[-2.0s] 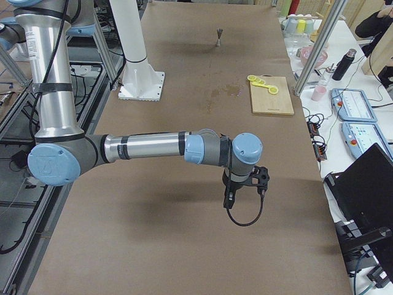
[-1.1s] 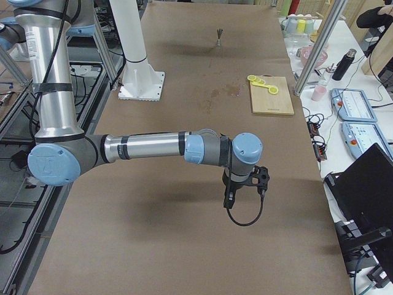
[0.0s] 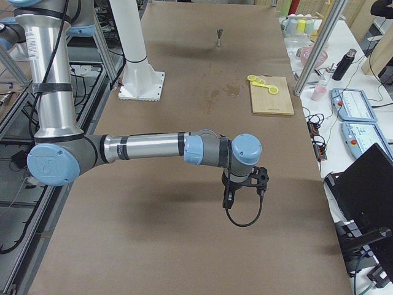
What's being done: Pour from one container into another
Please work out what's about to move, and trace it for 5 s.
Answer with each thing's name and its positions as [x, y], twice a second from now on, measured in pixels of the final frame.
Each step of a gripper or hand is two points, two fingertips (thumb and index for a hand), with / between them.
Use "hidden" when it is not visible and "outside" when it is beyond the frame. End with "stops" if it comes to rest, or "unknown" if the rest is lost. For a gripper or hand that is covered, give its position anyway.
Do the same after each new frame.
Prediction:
robot's left gripper: outside outside outside outside outside outside outside outside outside outside/[217, 7] [221, 1]/[214, 10]
robot's right gripper: [229, 182]/[226, 203] [228, 182]/[226, 204] [228, 182]/[225, 204] [228, 182]/[225, 204] [229, 182]/[227, 204] [233, 193]/[235, 216] [237, 192]/[243, 214] [245, 177]/[254, 197] [239, 163]/[251, 179] [227, 156]/[242, 168] [232, 158]/[250, 165]

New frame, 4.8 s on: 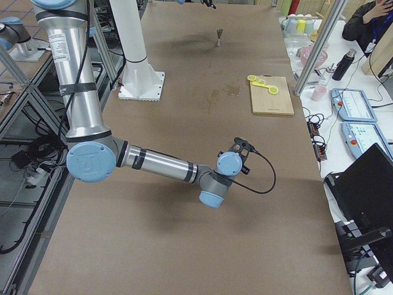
robot's left gripper: [222, 0]/[215, 9] [220, 2]/[214, 11] [220, 5]/[215, 13] [217, 12]/[214, 20] [209, 18]/[207, 25] [208, 24]/[207, 31] [208, 28]/[208, 34] [211, 32]/[211, 37] [213, 32]/[213, 38] [215, 34]/[217, 41] [220, 35]/[222, 40]
robot's right gripper: [228, 157]/[245, 167] [238, 154]/[256, 160] [237, 149]/[254, 153] [237, 145]/[253, 149] [236, 143]/[253, 146] [236, 142]/[251, 145] [235, 143]/[249, 145] [237, 144]/[246, 146] [245, 145]/[254, 147] [255, 139]/[264, 141] [258, 119]/[268, 121]

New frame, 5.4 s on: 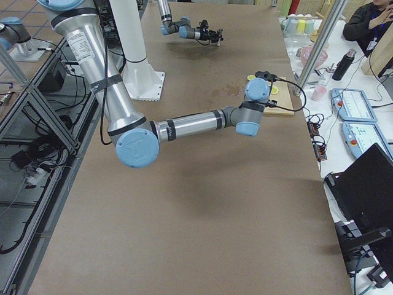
small clear glass cup: hidden hidden hidden hidden [222, 66] [219, 65] [216, 64] [212, 62] [210, 63] [207, 65] [204, 67]
steel jigger: [219, 37] [224, 38] [230, 40] [238, 44] [245, 49] [245, 51] [243, 54] [240, 56] [235, 60] [229, 64] [222, 69]
person's hand: [388, 12]/[392, 8] [388, 14]/[392, 11] [385, 17]/[388, 15] [373, 20]/[375, 23] [361, 23]/[361, 31] [357, 26]/[355, 34] [354, 28]/[352, 35] [351, 30]/[348, 36] stops
robot's left gripper: [222, 37]/[223, 39] [223, 38]/[223, 40] [234, 41]/[233, 43] [247, 48]/[247, 50] [251, 51]/[250, 53] [250, 54]/[249, 56] [247, 57]/[247, 59] [245, 58]/[244, 60] [240, 61]/[239, 63] [231, 69]/[229, 71] [226, 74]/[224, 75]
robot's right gripper: [255, 98]/[265, 100] [243, 81]/[252, 83] [233, 79]/[242, 81] [224, 71]/[233, 73] [221, 66]/[229, 68] [216, 64]/[225, 66] [213, 64]/[222, 65] [210, 62]/[219, 64] [206, 62]/[215, 64] [199, 62]/[208, 64] [199, 67]/[208, 68]

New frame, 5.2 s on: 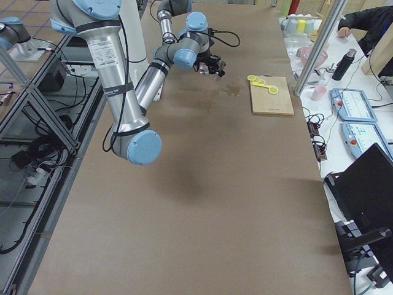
small clear glass cup: [203, 68] [211, 70] [217, 71] [218, 69] [219, 68] [220, 67] stops
person's hand: [350, 31]/[347, 37] [363, 13]/[364, 15] [372, 1]/[376, 0] [372, 1]/[376, 0] outside outside outside outside outside outside outside
robot's right gripper: [202, 70]/[211, 71] [210, 74]/[219, 75] [213, 72]/[222, 72] [214, 71]/[223, 71] [214, 70]/[223, 70] [215, 70]/[224, 70] [219, 69]/[228, 69] [220, 69]/[228, 69] [217, 69]/[226, 69] [216, 67]/[225, 67] [218, 65]/[226, 66]

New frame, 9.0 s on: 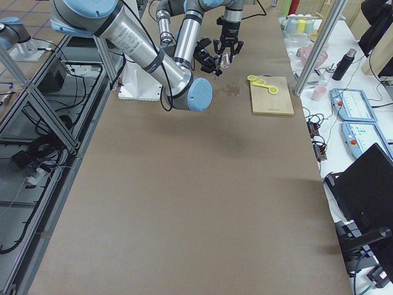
small clear glass cup: [225, 61] [225, 74] [225, 87] [226, 100] [230, 111] hidden hidden hidden hidden hidden hidden
steel jigger: [216, 71] [221, 59] [225, 48] [228, 36] [227, 23] [223, 19] [219, 15] [215, 20] [211, 28] [209, 32] [208, 34]
robot's left gripper: [222, 74]/[220, 75] [222, 73]/[220, 75] [228, 61]/[226, 63] [232, 41]/[231, 43] [229, 17]/[228, 19] [228, 8]/[228, 9] [222, 17]/[221, 18] [219, 25]/[219, 27] [214, 30]/[215, 32] [212, 33]/[213, 35] [211, 35]/[212, 37]
robot's right gripper: [220, 63]/[229, 63] [221, 70]/[230, 69] [221, 84]/[231, 83] [222, 101]/[231, 99] [228, 121]/[236, 119] [225, 134]/[234, 131] [220, 132]/[228, 130] [217, 132]/[225, 130] [215, 133]/[223, 130] stops

